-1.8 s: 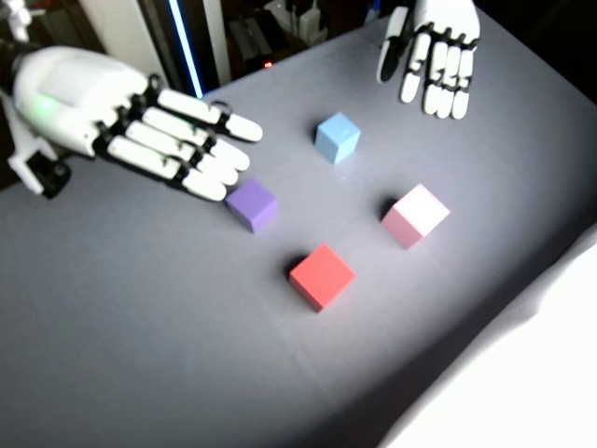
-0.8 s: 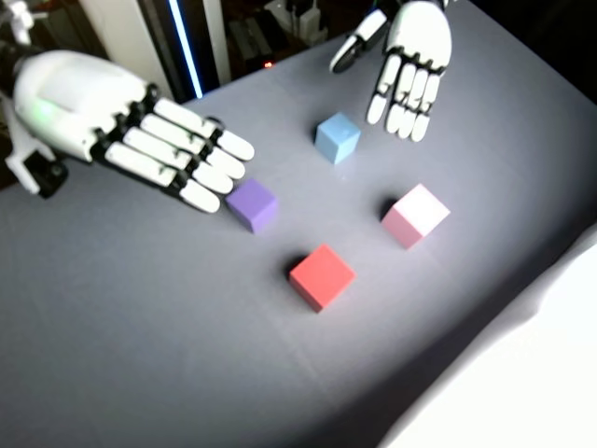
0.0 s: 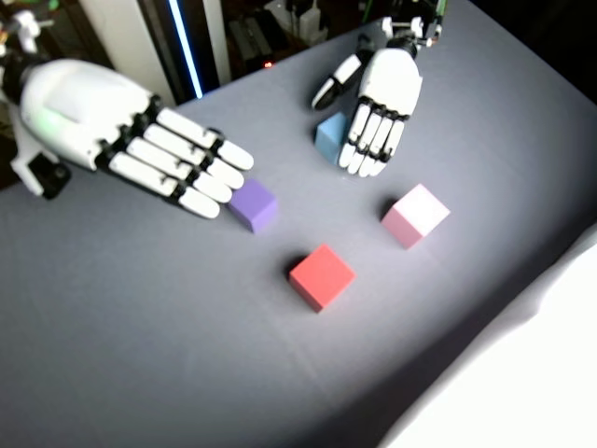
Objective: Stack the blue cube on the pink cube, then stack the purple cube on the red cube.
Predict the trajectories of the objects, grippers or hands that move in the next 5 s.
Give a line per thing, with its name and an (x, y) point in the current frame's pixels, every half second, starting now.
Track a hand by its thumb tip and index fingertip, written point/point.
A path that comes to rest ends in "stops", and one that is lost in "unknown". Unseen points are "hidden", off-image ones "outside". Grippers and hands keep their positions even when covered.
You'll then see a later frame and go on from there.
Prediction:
blue cube: (338, 138) (340, 127) (388, 139) (420, 155) (431, 177) (431, 190) (437, 200) stops
left robot hand: (160, 154)/(249, 163) (157, 159)/(244, 171) (157, 160)/(245, 173) (158, 163)/(245, 176) (159, 165)/(244, 179) (160, 167)/(246, 181) (159, 170)/(243, 185) (179, 175)/(261, 194) (200, 181)/(278, 203) (220, 187)/(295, 212) (245, 197)/(291, 215)
right robot hand: (315, 106)/(343, 165) (334, 106)/(340, 149) (380, 116)/(390, 164) (409, 134)/(427, 182) (411, 165)/(444, 203) (409, 177)/(445, 223) (395, 176)/(453, 235) (403, 139)/(463, 177) (411, 102)/(473, 118) (420, 64)/(482, 60) (415, 63)/(475, 61)

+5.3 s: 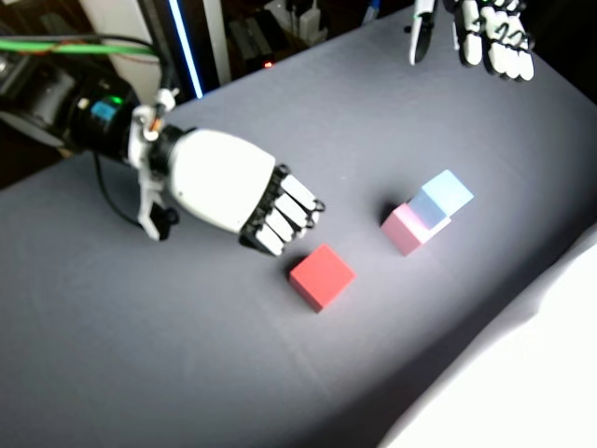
left robot hand: (261, 201)/(309, 218) (300, 226)/(354, 245) (324, 250)/(375, 273) (324, 254)/(375, 277) (319, 254)/(370, 277) (312, 254)/(368, 282) (307, 252)/(378, 293) (300, 249)/(379, 295) (293, 244)/(378, 295) (282, 238)/(373, 294) (241, 216)/(341, 270)
right robot hand: (413, 63)/(473, 63) (409, 67)/(467, 74) (402, 72)/(457, 80) (402, 72)/(460, 81) (404, 73)/(461, 81) (403, 71)/(461, 81) (404, 73)/(460, 81) (405, 74)/(461, 82) (406, 75)/(462, 82) (407, 75)/(463, 83) (407, 72)/(467, 75)

